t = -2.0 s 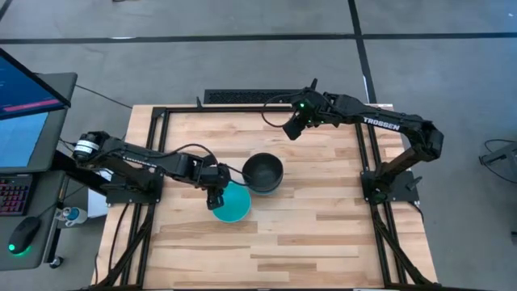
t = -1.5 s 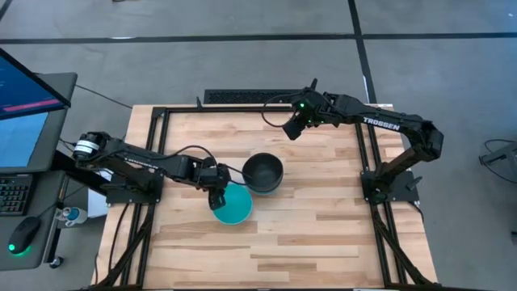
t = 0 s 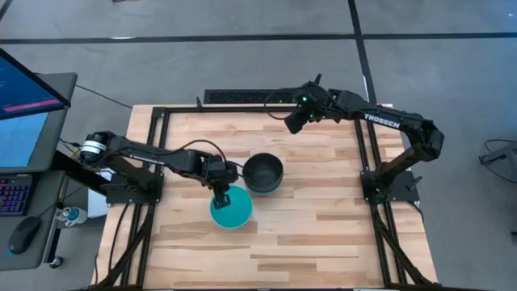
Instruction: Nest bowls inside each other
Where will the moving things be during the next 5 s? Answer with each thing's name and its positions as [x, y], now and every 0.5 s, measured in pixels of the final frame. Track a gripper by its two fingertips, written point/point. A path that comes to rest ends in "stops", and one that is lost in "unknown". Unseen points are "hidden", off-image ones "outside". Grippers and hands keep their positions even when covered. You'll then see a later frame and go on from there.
teal bowl: [231, 207] [241, 186] [253, 171] [261, 168] [262, 170] [263, 170] [265, 174] [267, 178] stops
robot's left gripper: [229, 188]/[229, 188] [237, 165]/[237, 165] [251, 154]/[251, 154] [257, 148]/[257, 148] [257, 154]/[257, 154] [258, 152]/[258, 152] [260, 152]/[261, 154] [272, 122]/[273, 126] [234, 118]/[235, 122] [195, 123]/[196, 125] [159, 120]/[160, 122]
robot's right gripper: [293, 117]/[299, 112] [293, 129]/[299, 124] [296, 120]/[302, 115] [301, 115]/[306, 110] [300, 114]/[306, 110] [301, 115]/[306, 110] [299, 117]/[305, 112] [301, 100]/[307, 95] [335, 100]/[339, 93] [370, 112]/[370, 106] [386, 116]/[386, 109]

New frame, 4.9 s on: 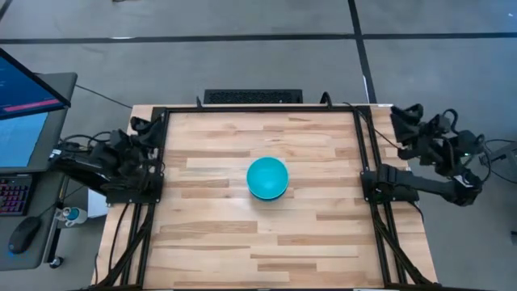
robot's left gripper: [161, 117]/[162, 119] [188, 144]/[189, 147] [195, 159]/[196, 162] [197, 153]/[197, 153] [198, 155]/[198, 155] [192, 143]/[192, 143] stops
robot's right gripper: [391, 115]/[391, 108] [360, 133]/[363, 128] [359, 134]/[362, 129] [363, 132]/[363, 125] [345, 152]/[344, 146] [322, 158]/[322, 154] stops

